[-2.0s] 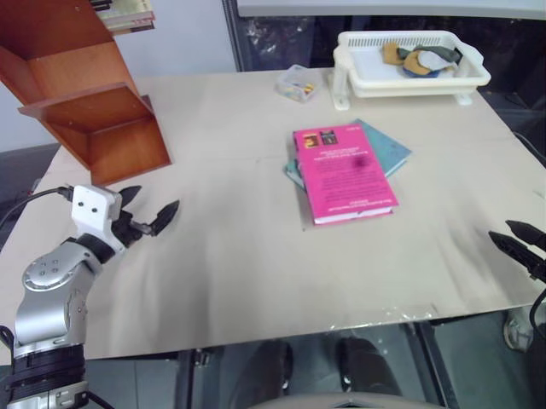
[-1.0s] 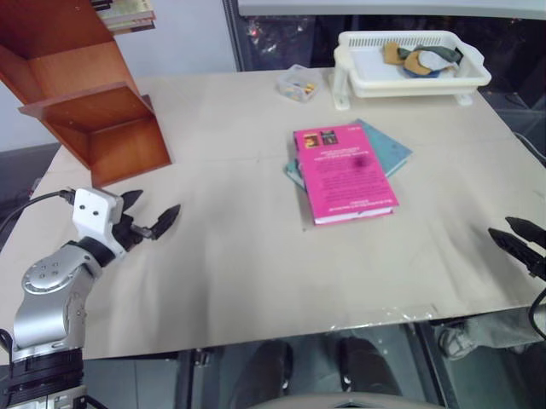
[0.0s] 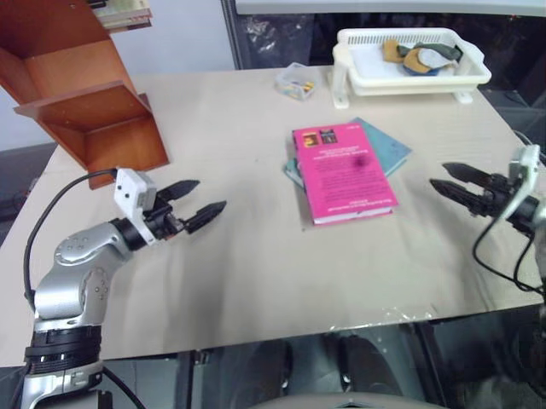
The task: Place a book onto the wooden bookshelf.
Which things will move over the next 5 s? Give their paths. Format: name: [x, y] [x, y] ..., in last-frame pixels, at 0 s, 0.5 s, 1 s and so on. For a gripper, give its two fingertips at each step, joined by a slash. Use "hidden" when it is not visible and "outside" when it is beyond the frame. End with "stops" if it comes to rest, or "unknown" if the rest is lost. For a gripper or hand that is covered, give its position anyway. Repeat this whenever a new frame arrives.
pink hardcover book: [344, 173] [343, 173] [339, 172] [331, 174] [328, 175] [328, 175] [335, 174] [338, 174] [343, 174] [347, 173] [340, 163]
left gripper: [200, 181]/[227, 202] [195, 182]/[219, 210] [195, 190]/[219, 220] [193, 191]/[219, 221] [193, 188]/[219, 217] [222, 171]/[247, 192] [263, 169]/[280, 178] [300, 176]/[307, 170] [305, 178]/[313, 169] [322, 185]/[328, 173] [314, 182]/[319, 171]
right gripper: [429, 180]/[442, 164] [384, 144]/[400, 138] [362, 147]/[373, 152] [346, 154]/[359, 156] [342, 156]/[355, 157] [384, 155]/[398, 149] [425, 187]/[435, 168] [445, 236]/[453, 205] [440, 232]/[449, 201] [441, 231]/[450, 200] [443, 229]/[453, 199]

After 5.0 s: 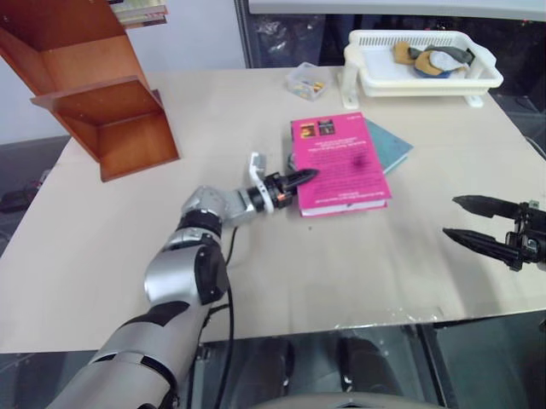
pink hardcover book: [340, 163] [340, 173] [340, 171] [326, 163] [311, 154] [285, 125] [281, 93] [245, 67] [175, 55] [113, 48] [89, 68]
left gripper: [314, 182]/[319, 171] [313, 184]/[319, 172] [313, 189]/[318, 178] [303, 184]/[307, 173] [292, 178]/[296, 168] [272, 160]/[275, 149] [257, 116]/[267, 120] [213, 60]/[213, 77] [141, 44]/[140, 64] [79, 42]/[82, 62] [58, 63]/[62, 84]
right gripper: [443, 229]/[453, 199] [441, 222]/[450, 192] [443, 223]/[452, 193] [443, 218]/[451, 188] [444, 212]/[450, 182] [459, 190]/[456, 162] [460, 178]/[455, 152] [456, 176]/[452, 152] [453, 173]/[450, 148] stops

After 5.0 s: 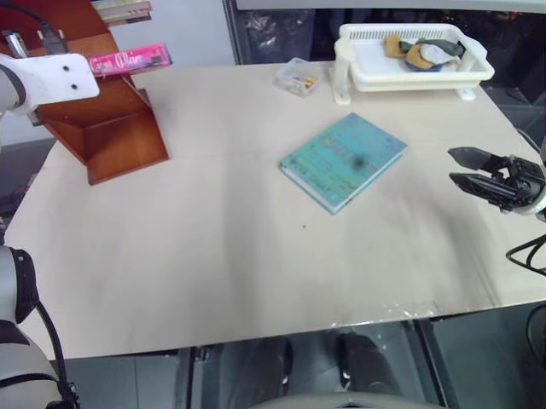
pink hardcover book: [89, 68] [78, 72] [76, 73] [75, 74] [75, 75] stops
left gripper: [58, 63]/[62, 84] [48, 68]/[53, 89] [45, 70]/[50, 90] [44, 71]/[49, 91] [43, 70]/[50, 94] [38, 64]/[53, 109] [34, 63]/[55, 118] [33, 63]/[55, 118] [32, 62]/[55, 118] [43, 48]/[72, 93] [54, 34]/[90, 68]
right gripper: [449, 175]/[448, 151] [458, 154]/[456, 128] [450, 153]/[442, 124] [449, 154]/[441, 127] [449, 154]/[441, 127] [448, 155]/[442, 127] [450, 153]/[443, 125] [457, 144]/[449, 116] [463, 136]/[454, 108] stops

